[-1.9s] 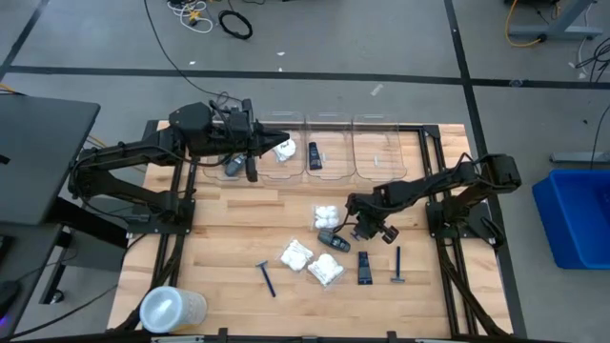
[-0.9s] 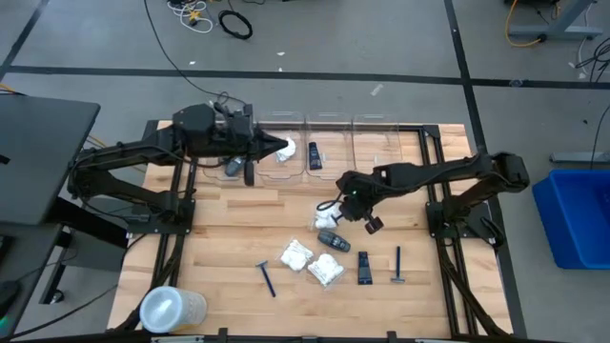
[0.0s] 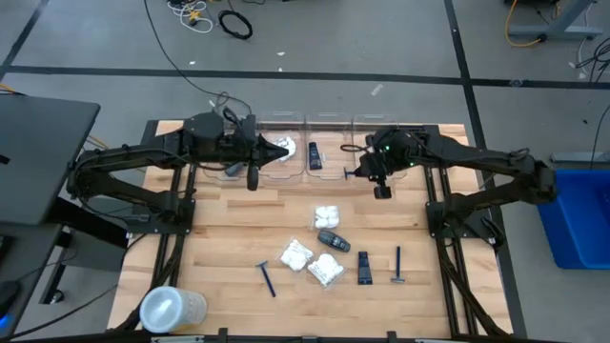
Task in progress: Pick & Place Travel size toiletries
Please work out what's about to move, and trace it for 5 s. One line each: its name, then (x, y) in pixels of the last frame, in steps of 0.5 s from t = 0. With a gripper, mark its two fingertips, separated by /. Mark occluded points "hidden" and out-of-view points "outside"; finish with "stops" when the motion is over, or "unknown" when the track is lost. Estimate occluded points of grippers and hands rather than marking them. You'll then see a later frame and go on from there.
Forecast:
blue disposable razor: (358, 173) (373, 142) (379, 139) (377, 145) (374, 151) (372, 156) (372, 156) (372, 156) hidden hidden hidden
robot's left gripper: (288, 152)/(288, 152) (288, 150)/(288, 150) (288, 147)/(288, 147) (288, 145)/(288, 145) (288, 145)/(288, 146) (287, 147)/(287, 148) (277, 147)/(277, 148) (274, 161)/(274, 162) (267, 196)/(267, 197) (265, 219)/(264, 219) (266, 243)/(265, 243)
robot's right gripper: (357, 175)/(357, 172) (372, 143)/(372, 141) (377, 137)/(379, 135) (376, 148)/(378, 146) (376, 148)/(378, 146) (374, 150)/(379, 144) (374, 143)/(381, 134) (360, 147)/(362, 141) (349, 165)/(350, 162) (346, 179)/(347, 176) (345, 185)/(345, 182)

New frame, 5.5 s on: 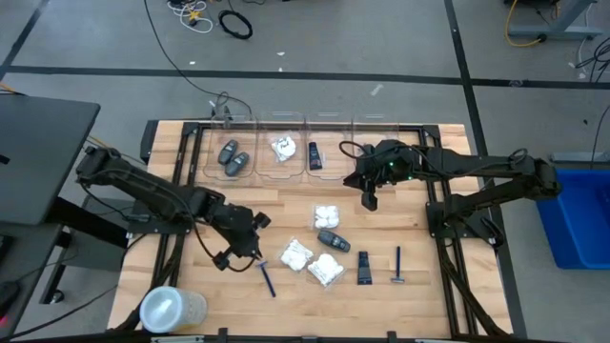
robot's left gripper: (261, 257)/(259, 259) (265, 260)/(261, 263) (268, 268)/(265, 271) (266, 275)/(262, 278) (269, 271)/(260, 280) (269, 277)/(258, 284) (271, 277)/(260, 284) (272, 277)/(262, 284) stops

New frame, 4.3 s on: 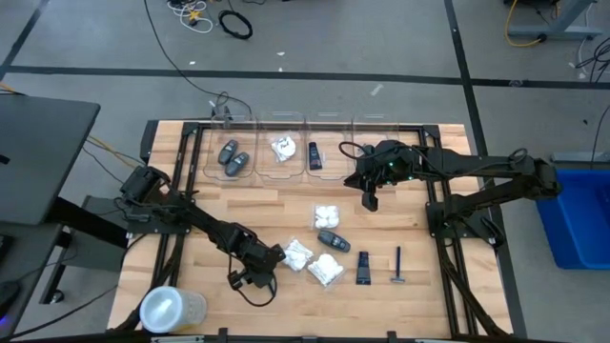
blue disposable razor: (267, 278) (267, 279) (267, 279) (270, 271) (273, 263) (275, 254) (285, 227) (295, 204) (302, 184) (303, 170) (303, 161)
robot's left gripper: (270, 278)/(263, 283) (268, 279)/(265, 282) (268, 279)/(265, 281) (266, 281)/(264, 283) (263, 277)/(260, 279) (275, 253)/(273, 255) (281, 227)/(279, 229) (297, 202)/(296, 205) (303, 180)/(303, 183) (304, 161)/(304, 164) (304, 161)/(304, 163)
robot's right gripper: (345, 185)/(345, 182) (345, 185)/(345, 182) (345, 185)/(345, 182) (345, 185)/(345, 182) (345, 185)/(345, 182) (345, 185)/(345, 182) (345, 185)/(345, 182) (333, 174)/(334, 171) (330, 166)/(331, 163) (328, 158)/(330, 149) (320, 163)/(324, 146)

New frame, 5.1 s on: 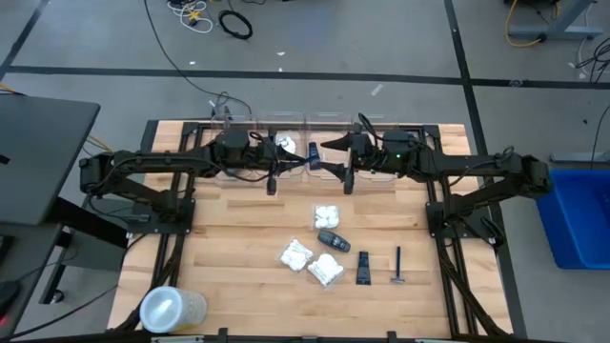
blue disposable razor: (303, 161) (303, 161) (303, 161) (303, 161) (304, 162) (304, 163) (306, 166) (309, 167) (322, 158) (334, 150) (359, 144)
robot's left gripper: (304, 161)/(304, 163) (304, 160)/(304, 163) (304, 160)/(304, 163) (304, 160)/(304, 163) (304, 159)/(304, 164) (304, 157)/(304, 166) (303, 156)/(303, 165) (301, 153)/(301, 162) (301, 156)/(301, 159) (300, 157)/(300, 158) (289, 156)/(289, 157)
robot's right gripper: (317, 163)/(321, 145) (310, 166)/(313, 151) (311, 162)/(312, 155) (311, 160)/(312, 156) (311, 160)/(312, 156) (311, 160)/(312, 157) (311, 162)/(312, 158) (314, 167)/(314, 164) (318, 163)/(319, 160) (336, 149)/(337, 146) (357, 141)/(358, 139)

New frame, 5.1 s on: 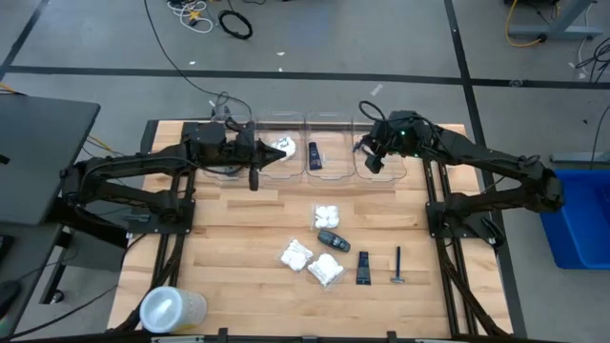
blue disposable razor: (366, 143) hidden hidden (374, 152) (373, 153) (373, 154) (373, 154) hidden hidden hidden (372, 156)
robot's right gripper: (362, 141)/(364, 138) (373, 136)/(374, 133) (377, 133)/(377, 130) (375, 141)/(375, 138) (375, 143)/(375, 136) (375, 145)/(376, 134) (375, 145)/(376, 134) (364, 154)/(364, 147) (352, 164)/(352, 159) (346, 182)/(346, 178) (341, 201)/(341, 197)

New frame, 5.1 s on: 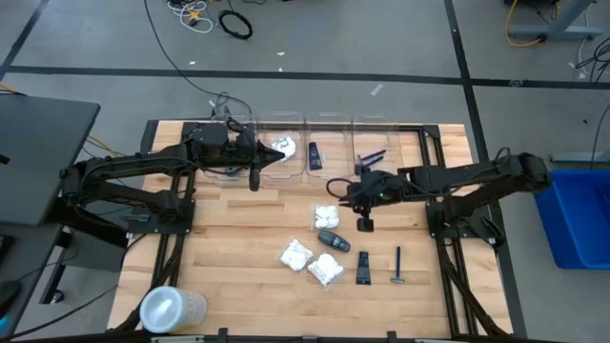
robot's right gripper: (340, 205)/(340, 201) (342, 220)/(342, 216) (346, 231)/(344, 221) (356, 246)/(351, 229) (362, 256)/(352, 241) (370, 258)/(356, 246) (374, 259)/(358, 252) (372, 255)/(358, 251) (370, 255)/(360, 252) (372, 255)/(363, 253) (374, 255)/(366, 253)

